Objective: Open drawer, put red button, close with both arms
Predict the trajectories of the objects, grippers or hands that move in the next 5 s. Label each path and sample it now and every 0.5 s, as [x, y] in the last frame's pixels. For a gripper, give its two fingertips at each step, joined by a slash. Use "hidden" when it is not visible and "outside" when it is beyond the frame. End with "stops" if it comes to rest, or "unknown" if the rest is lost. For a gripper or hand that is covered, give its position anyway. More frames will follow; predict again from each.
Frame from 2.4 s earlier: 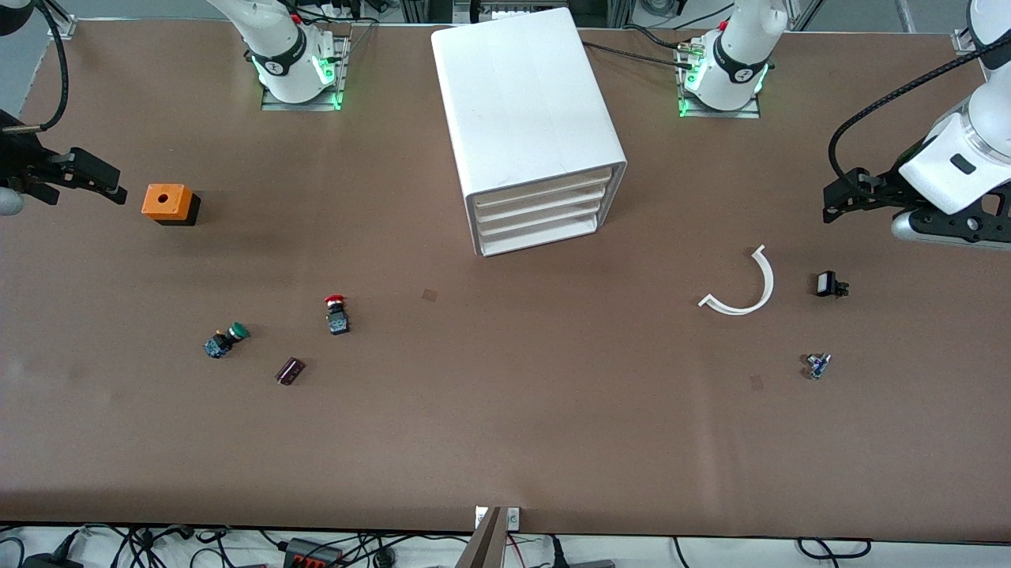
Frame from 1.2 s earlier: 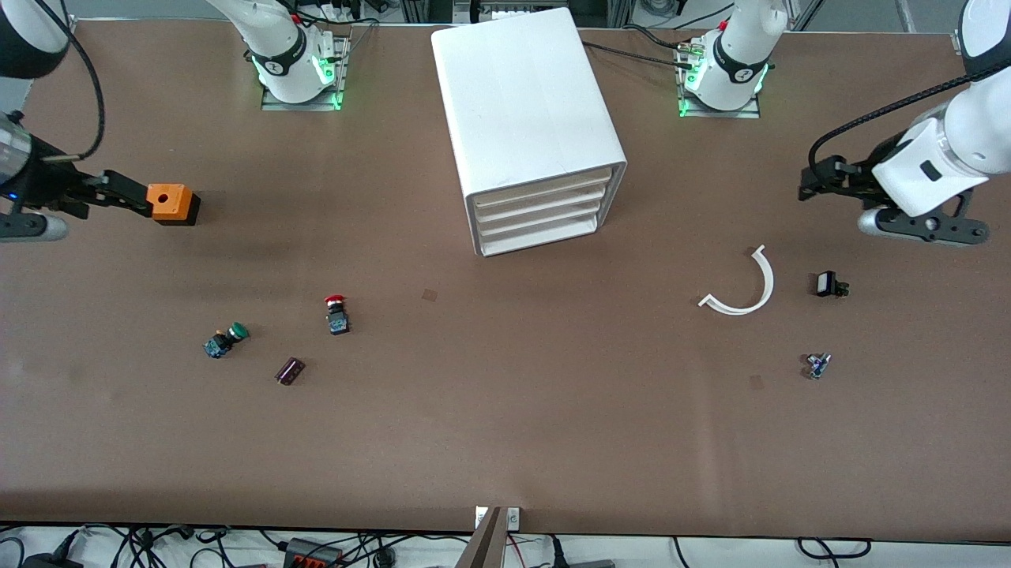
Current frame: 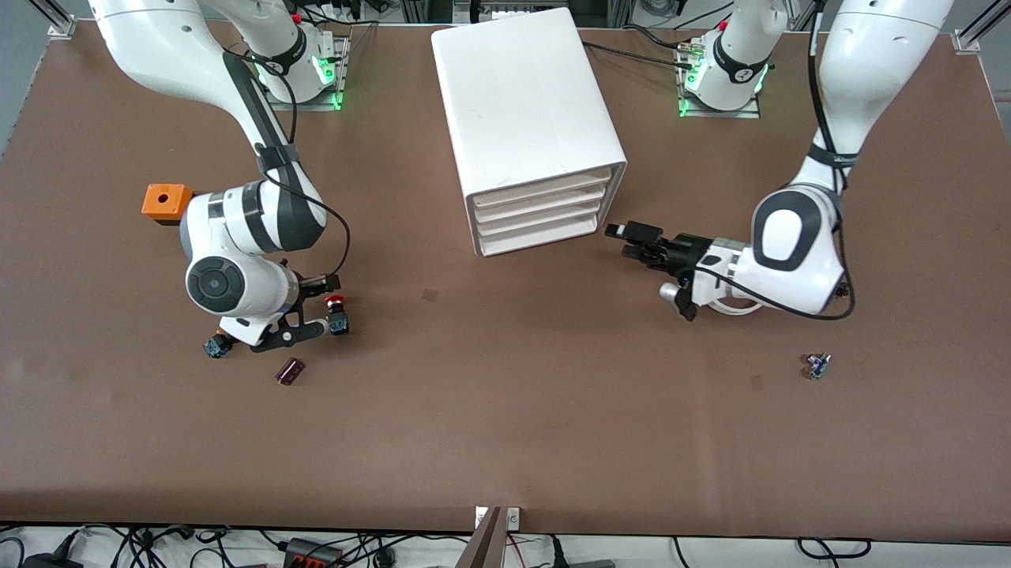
white drawer: [531, 142] [531, 142] [531, 142] [533, 159] [539, 197] [543, 223] [545, 227] stops
robot's left gripper: [605, 230]/[620, 250] [575, 214]/[587, 236] [560, 200]/[567, 216] [561, 204]/[562, 208] [571, 263]/[573, 267] [582, 278]/[588, 293] [633, 269]/[658, 289] [707, 273]/[752, 286] [760, 311]/[816, 324] [756, 319]/[811, 333] [755, 319]/[810, 333]
robot's right gripper: [283, 299]/[327, 288] [306, 312]/[347, 301] [313, 315]/[353, 305] [326, 316]/[343, 312] [318, 340]/[338, 334] [365, 323]/[386, 314] [456, 266]/[477, 259] [514, 238]/[534, 231] [528, 231]/[547, 223] [534, 238]/[552, 231] [527, 244]/[565, 230]

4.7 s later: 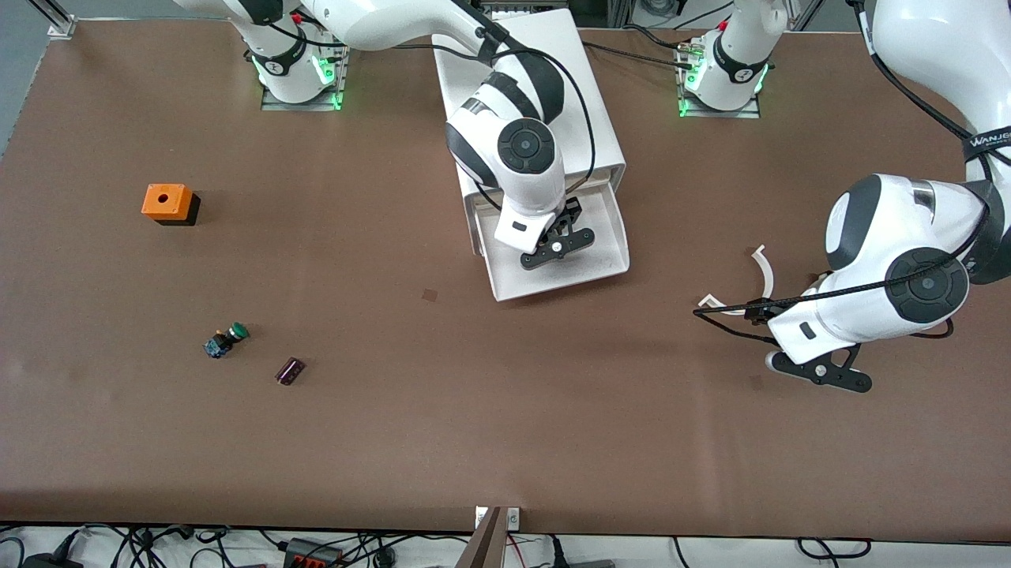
white drawer: [548, 232] [548, 232] [548, 232] [548, 232] [543, 218] [538, 191] [534, 161] [531, 142] stops
robot's left gripper: [756, 320]/[811, 333] [747, 320]/[802, 330] [658, 323]/[706, 318] [578, 314]/[623, 310] [549, 286]/[592, 280] [535, 243]/[578, 241] [535, 222]/[578, 221] [534, 220]/[577, 219] [536, 225]/[580, 223] [630, 281]/[678, 277] [746, 273]/[803, 278]
robot's right gripper: [532, 241]/[555, 232] [516, 250]/[564, 234] [383, 318]/[439, 306] [275, 313]/[333, 304] [190, 313]/[248, 315] [114, 298]/[170, 305] [40, 252]/[101, 257] [54, 230]/[116, 234] [63, 219]/[123, 222] [60, 216]/[121, 219] [58, 212]/[119, 215]

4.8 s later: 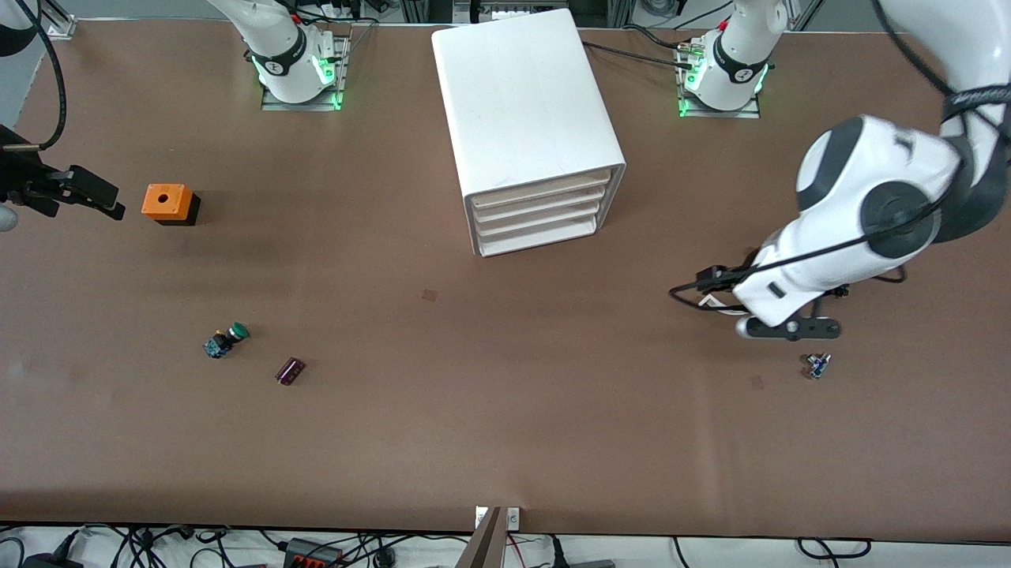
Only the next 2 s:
robot's left gripper: [704, 288]/[757, 289] [797, 249]/[860, 257] [832, 221]/[895, 224] [832, 212]/[895, 219] [831, 209]/[894, 216]

